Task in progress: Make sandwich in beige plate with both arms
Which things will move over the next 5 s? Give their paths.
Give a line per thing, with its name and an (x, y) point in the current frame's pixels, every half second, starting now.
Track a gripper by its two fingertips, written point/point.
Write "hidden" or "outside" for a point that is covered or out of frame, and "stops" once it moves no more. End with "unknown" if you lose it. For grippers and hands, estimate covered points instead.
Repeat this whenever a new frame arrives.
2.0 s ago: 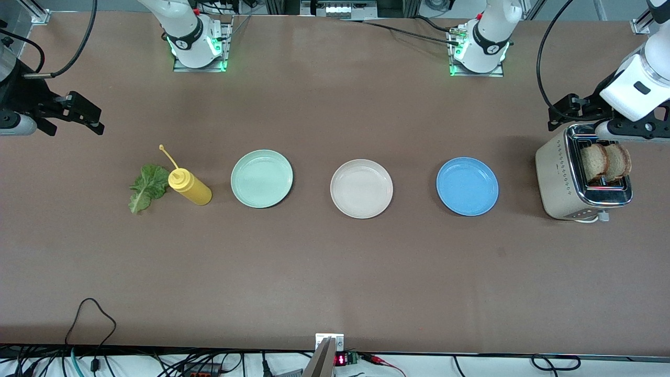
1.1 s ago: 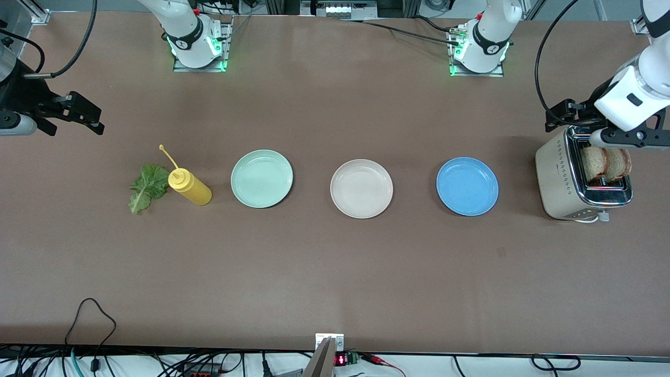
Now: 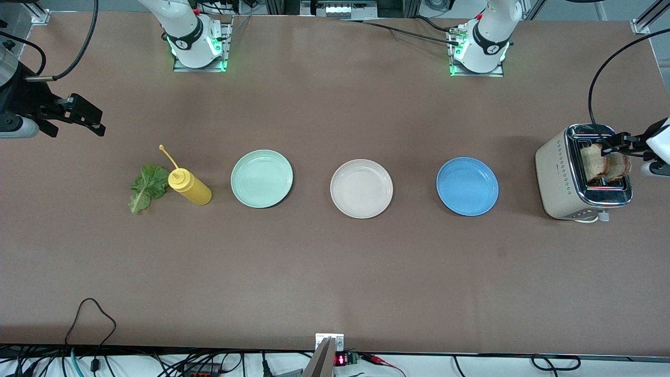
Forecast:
bread slice: (595, 162) (595, 162) (595, 162) (595, 162) (594, 159) (553, 163) (446, 181) (397, 186) (363, 187) stops
robot's left gripper: (603, 153)/(642, 157) (590, 162)/(626, 165) (582, 159)/(602, 162) (590, 156)/(593, 156) (609, 144)/(612, 144) (565, 145)/(569, 146) (455, 168)/(457, 169) (390, 188)/(392, 188) (372, 180)/(374, 181) stops
robot's right gripper: (57, 133)/(101, 133) (57, 133)/(101, 133) (45, 127)/(90, 127) (44, 127)/(89, 127) (48, 129)/(92, 129) (49, 130)/(93, 130) (51, 130)/(95, 130) (51, 130)/(95, 130) (52, 130)/(95, 130) (53, 132)/(97, 131) (65, 134)/(106, 133)

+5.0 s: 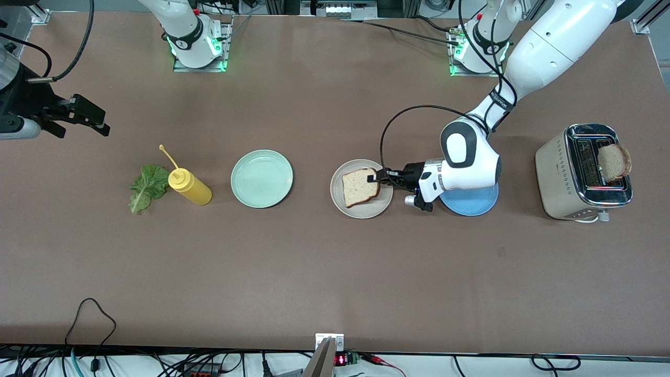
yellow mustard squeeze bottle: (189, 186) (189, 186) (189, 186) (189, 186) (189, 186) (189, 186) (189, 186) (190, 187) (194, 190) (198, 196) (212, 209)
robot's left gripper: (368, 180)/(371, 181) (368, 180)/(380, 186) (379, 181)/(395, 193) (398, 179)/(417, 196) (429, 175)/(453, 192) (472, 171)/(503, 187) (520, 169)/(559, 181) (555, 157)/(599, 162) (549, 140)/(590, 145) (543, 135)/(584, 141) (541, 133)/(581, 138)
robot's right gripper: (65, 135)/(106, 133) (82, 155)/(114, 135) (95, 191)/(109, 159) (121, 205)/(128, 172) (149, 204)/(154, 174) (170, 199)/(176, 172) (184, 199)/(190, 172) (195, 202)/(201, 175) (204, 199)/(208, 182) (210, 203)/(213, 191) (224, 220)/(227, 207)

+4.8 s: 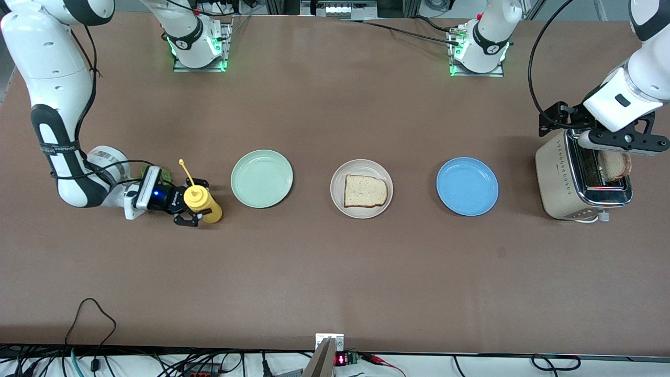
yellow mustard squeeze bottle: (203, 203) (226, 218) (266, 225) (303, 217) (321, 212) (323, 212) (326, 210) (318, 216) (280, 239) (232, 239) (211, 222)
robot's right gripper: (216, 211)/(219, 200) (237, 231)/(241, 218) (272, 245)/(277, 232) (314, 230)/(318, 220) (332, 225)/(332, 218) (332, 226)/(329, 221) (337, 221)/(333, 217) (328, 229)/(326, 223) (292, 253)/(293, 243) (242, 253)/(245, 240) (209, 235)/(212, 221)

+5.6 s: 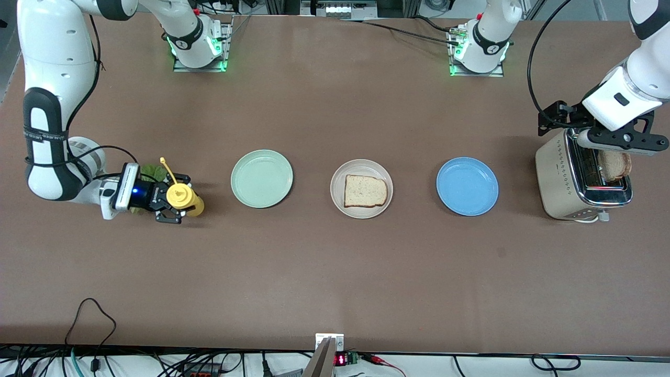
yellow mustard squeeze bottle: (185, 200) (187, 191) stops
robot's right gripper: (199, 208)/(202, 195) (200, 198)/(203, 186) (205, 198)/(208, 184) (199, 203)/(203, 177) (181, 202)/(186, 174) (150, 200)/(155, 172) (129, 210)/(133, 179) (122, 210)/(128, 179) (125, 216)/(139, 190) (129, 211)/(148, 191) (125, 203)/(150, 194)

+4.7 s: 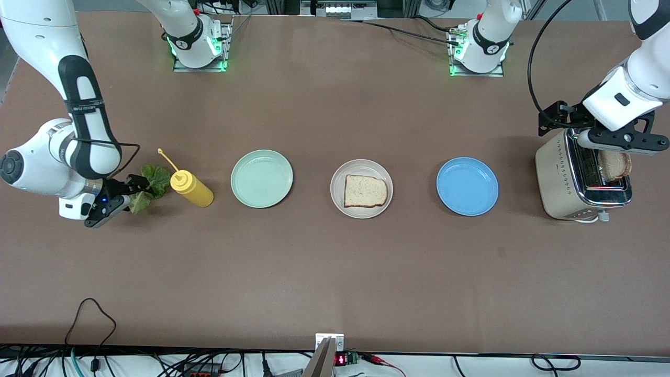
green lettuce leaf: (150, 186) (150, 186) (151, 184) (152, 181) (144, 181) (137, 185) (172, 189) (238, 189) (304, 189) (344, 192) (360, 192)
robot's right gripper: (127, 208)/(149, 191) (126, 200)/(152, 194) (134, 190)/(159, 188) (144, 191)/(155, 190) (138, 192)/(140, 192) (121, 201)/(123, 199) (162, 201)/(164, 199) (238, 192)/(240, 189) (313, 194)/(315, 192) (343, 208)/(344, 206) (363, 198)/(364, 197)

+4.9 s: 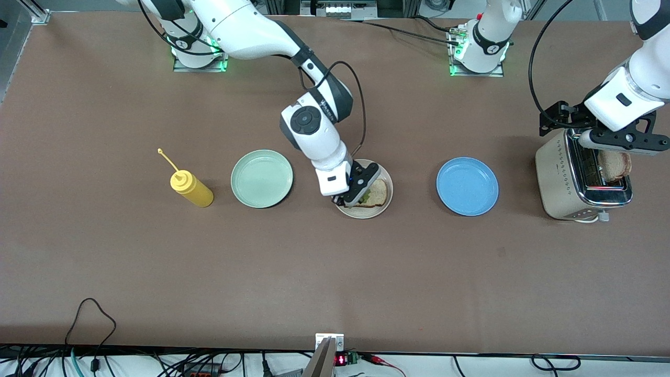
robot's left gripper: (542, 133)/(583, 138) (542, 133)/(583, 138) (542, 133)/(583, 138) (542, 133)/(583, 138) (542, 133)/(583, 138) (568, 139)/(607, 140) (623, 151)/(661, 151) (629, 163)/(663, 163) (610, 166)/(636, 166) (615, 163)/(619, 163) (623, 149)/(626, 149)
robot's right gripper: (358, 203)/(360, 201) (367, 195)/(369, 192) (360, 210)/(375, 194) (351, 217)/(372, 195) (288, 227)/(317, 206) (200, 223)/(233, 209) (122, 177)/(158, 170) (82, 141)/(122, 138) (76, 128)/(117, 128) stops

